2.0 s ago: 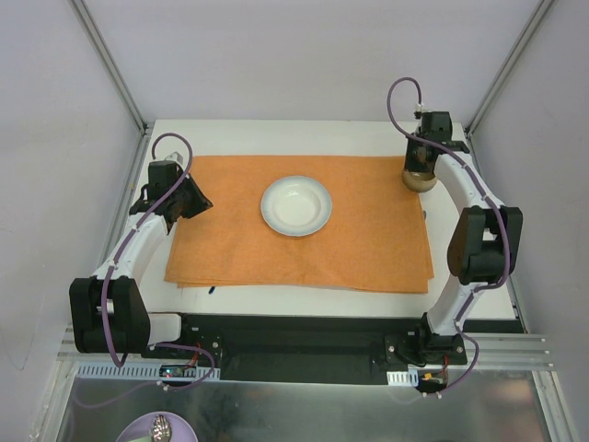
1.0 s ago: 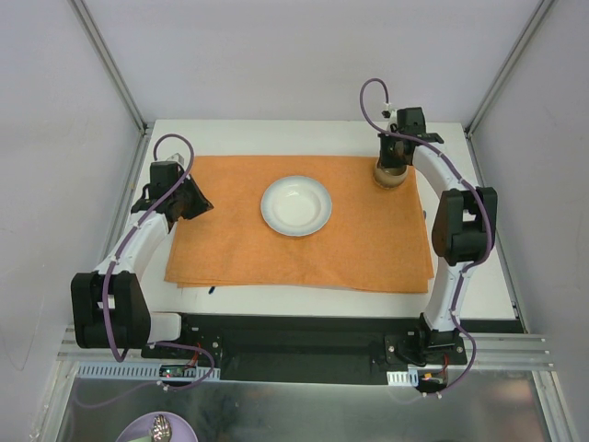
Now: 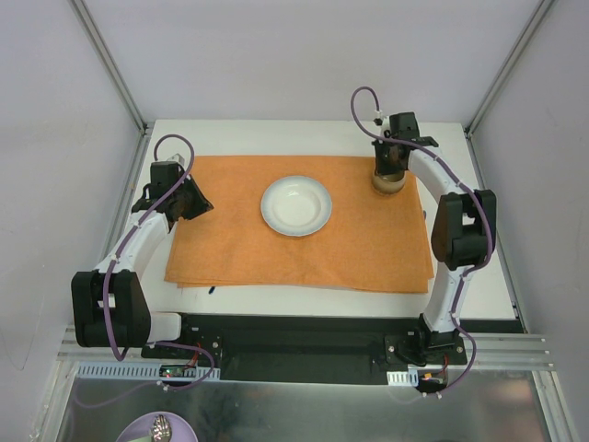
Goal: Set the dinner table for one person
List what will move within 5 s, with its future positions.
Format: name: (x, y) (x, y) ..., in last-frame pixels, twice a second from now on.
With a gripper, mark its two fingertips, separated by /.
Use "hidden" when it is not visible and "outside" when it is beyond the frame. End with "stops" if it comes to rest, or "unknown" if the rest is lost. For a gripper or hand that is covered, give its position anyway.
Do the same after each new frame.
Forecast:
robot's right gripper: (378, 173)/(378, 173) (371, 172)/(385, 170) (394, 152)/(415, 152) (418, 210)/(437, 220) (436, 222)/(453, 237) (434, 232)/(451, 246) (429, 234)/(446, 248) (419, 228)/(436, 242) (411, 224)/(427, 238) (401, 221)/(417, 229) (405, 226)/(421, 232)

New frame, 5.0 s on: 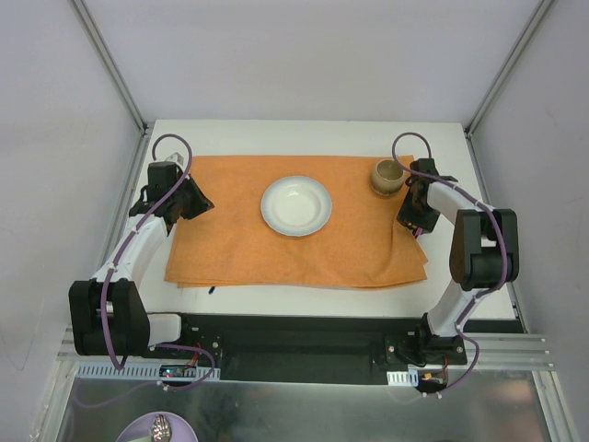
iridescent spoon: (400, 246) hidden hidden hidden hidden (452, 218) (420, 208) (390, 208) (366, 219) (351, 222) (347, 221)
iridescent knife: (417, 242) hidden hidden (424, 247) (430, 249) (436, 252) (436, 252) (436, 252) (436, 252) hidden hidden
robot's left gripper: (212, 204)/(213, 204) (212, 204)/(213, 204) (212, 204)/(213, 204) (212, 204)/(213, 204) (212, 204)/(213, 204) (212, 204)/(213, 204) (212, 204)/(213, 204) (212, 204)/(213, 204) (212, 204)/(213, 204) (208, 206)/(214, 202) (200, 210)/(222, 198)
robot's right gripper: (405, 226)/(421, 232) (408, 229)/(418, 233) (414, 231)/(414, 231) (425, 236)/(425, 236) (436, 242)/(436, 242) (466, 206)/(466, 206) (434, 179)/(434, 179) (387, 190)/(387, 190) (357, 207)/(357, 207) (354, 207)/(354, 207) (348, 207)/(348, 207)

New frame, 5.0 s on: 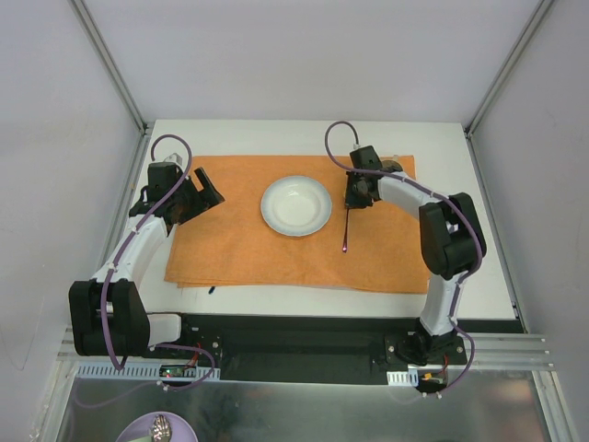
robot's right gripper: (348, 207)/(348, 207) (346, 210)/(346, 210) (340, 209)/(356, 210) (396, 192)/(415, 199) (414, 226)/(432, 235) (437, 236)/(452, 249) (434, 241)/(451, 253) (429, 250)/(445, 263) (429, 253)/(445, 265) (435, 239)/(451, 252) (433, 244)/(449, 256)

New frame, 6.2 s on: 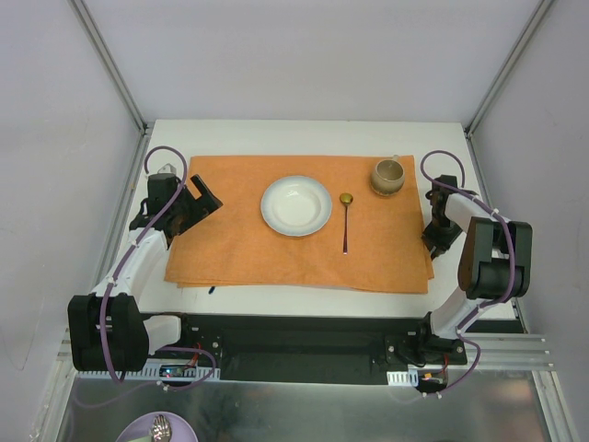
robot's right gripper: (432, 250)/(438, 254) (430, 249)/(438, 255) (429, 249)/(435, 254) (430, 251)/(433, 253) (432, 251)/(434, 253) (453, 239)/(453, 239) (445, 235)/(453, 240) (427, 253)/(438, 260) (428, 255)/(437, 263) (431, 256)/(440, 264) (433, 256)/(441, 264)

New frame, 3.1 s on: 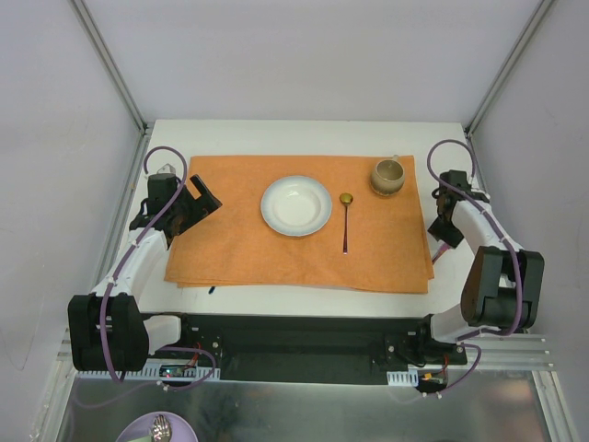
robot's right gripper: (440, 240)/(450, 246) (426, 254)/(437, 261) (430, 256)/(440, 264) (431, 256)/(440, 264) (434, 256)/(442, 263) (435, 254)/(444, 262) (438, 241)/(447, 250) (442, 240)/(451, 249) (439, 246)/(448, 254) (438, 249)/(447, 257) (443, 254)/(445, 255)

